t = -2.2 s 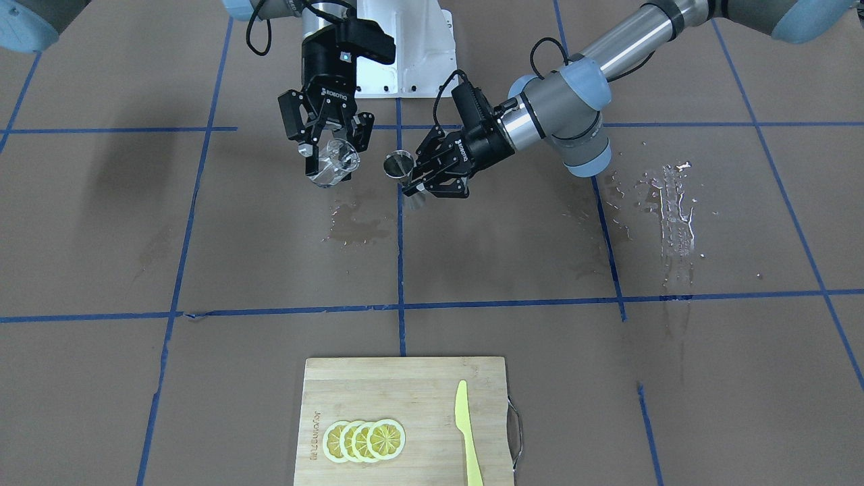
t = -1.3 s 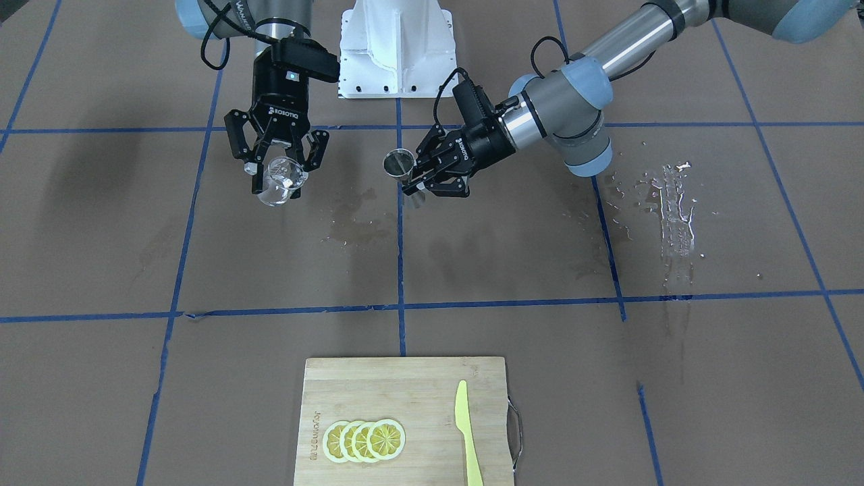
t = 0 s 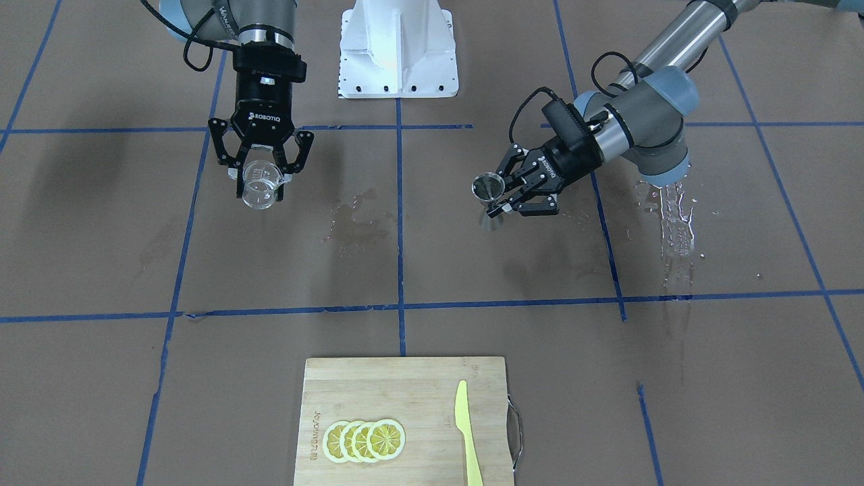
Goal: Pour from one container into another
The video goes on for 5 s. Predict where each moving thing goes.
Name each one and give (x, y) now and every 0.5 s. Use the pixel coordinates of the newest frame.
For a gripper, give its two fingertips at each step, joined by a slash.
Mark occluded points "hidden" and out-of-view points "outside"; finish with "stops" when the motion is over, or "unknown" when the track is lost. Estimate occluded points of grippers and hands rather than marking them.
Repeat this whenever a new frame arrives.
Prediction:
steel double-cone jigger: (489, 197) (551, 190) (604, 178) (649, 164) (667, 157) (659, 159) (651, 160) (654, 164) (664, 169) (657, 172) (646, 175)
robot's left gripper: (488, 214)/(482, 204) (549, 209)/(543, 200) (605, 186)/(598, 178) (653, 174)/(645, 166) (665, 172)/(656, 164) (654, 171)/(645, 164) (641, 172)/(632, 165) (653, 179)/(643, 174) (662, 184)/(652, 180) (656, 186)/(646, 182) (642, 189)/(633, 186)

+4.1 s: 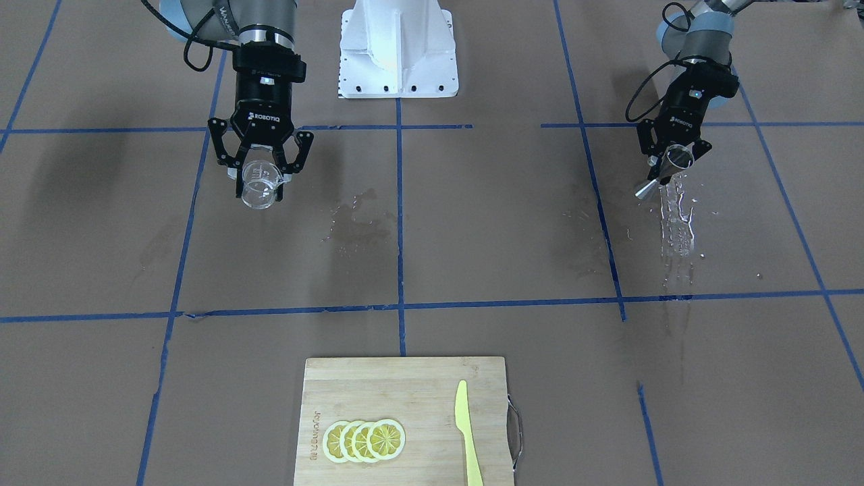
steel double-cone jigger: (666, 170) (655, 173) (644, 176) (634, 178) stops
robot's left gripper: (662, 184)/(652, 180) (654, 187)/(644, 183) (641, 190)/(631, 186) (632, 190)/(622, 186) stops

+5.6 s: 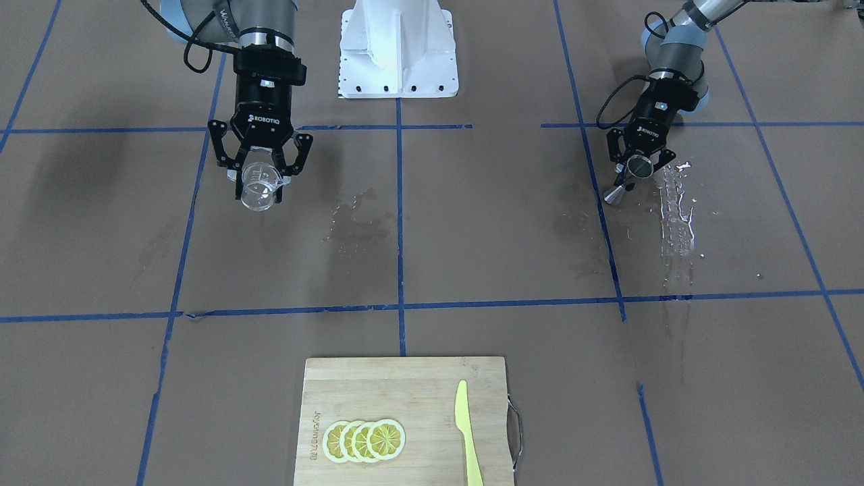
robot's left gripper: (627, 191)/(618, 187) (627, 191)/(618, 187) (627, 191)/(617, 187) (626, 191)/(617, 187) (626, 191)/(617, 187) (625, 190)/(616, 187) (624, 190)/(614, 186) (623, 189)/(613, 185) (624, 189)/(610, 184) (629, 189)/(604, 178) (640, 185)/(599, 166)

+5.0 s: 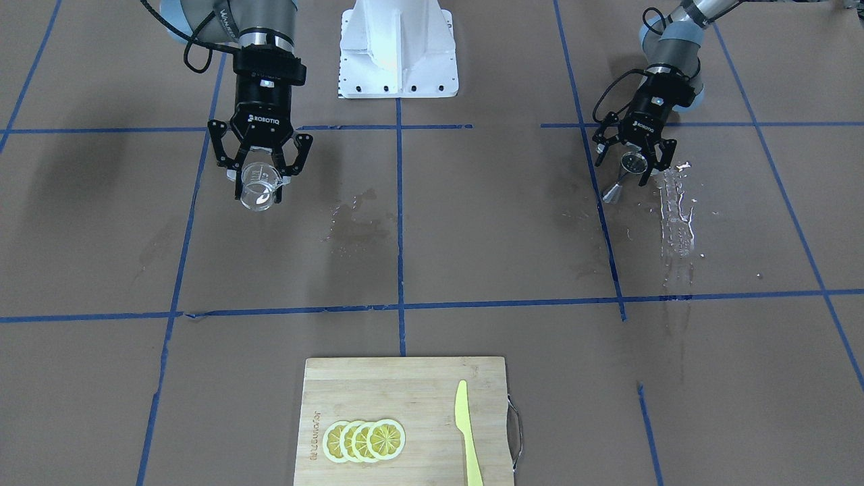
robot's left gripper: (639, 185)/(599, 167) (649, 178)/(608, 158) (652, 169)/(610, 147) (653, 158)/(608, 133) (692, 190)/(643, 162) (752, 236)/(699, 211) outside/(814, 251) outside outside outside outside

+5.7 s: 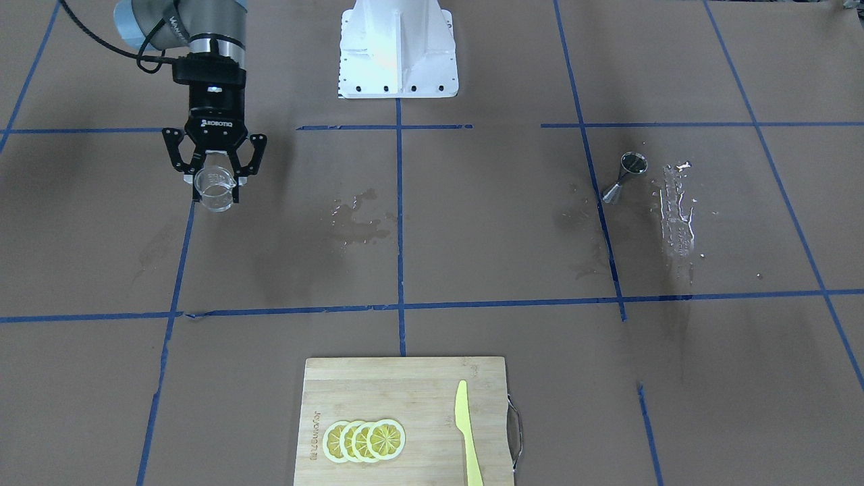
clear glass measuring cup: (215, 188) (158, 205) (161, 205) (164, 204) stops
robot's right gripper: (229, 207)/(195, 207) (167, 225)/(136, 225) (167, 219)/(138, 221) (177, 214)/(149, 216) (181, 216)/(154, 218) (197, 211)/(155, 215) (200, 208)/(149, 213) (176, 212)/(122, 213) (171, 217)/(111, 219) (110, 275)/(43, 279) outside

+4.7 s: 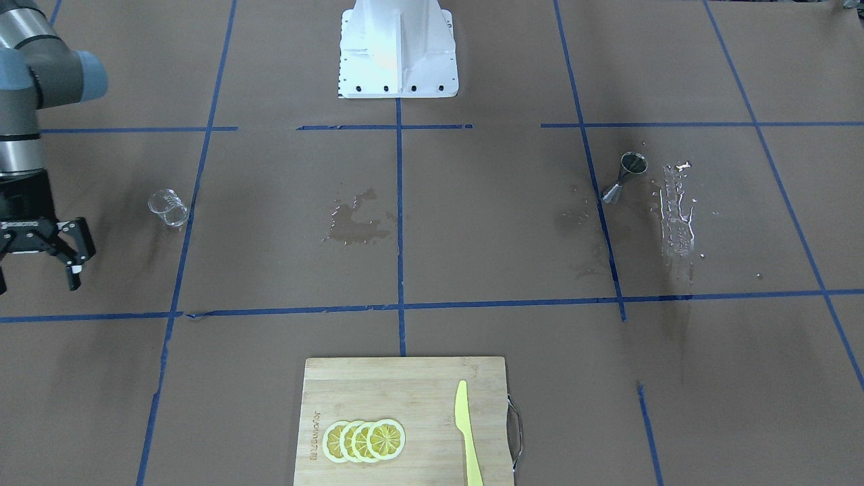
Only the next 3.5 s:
robot's right gripper: (66, 292)/outside outside outside outside outside outside stops

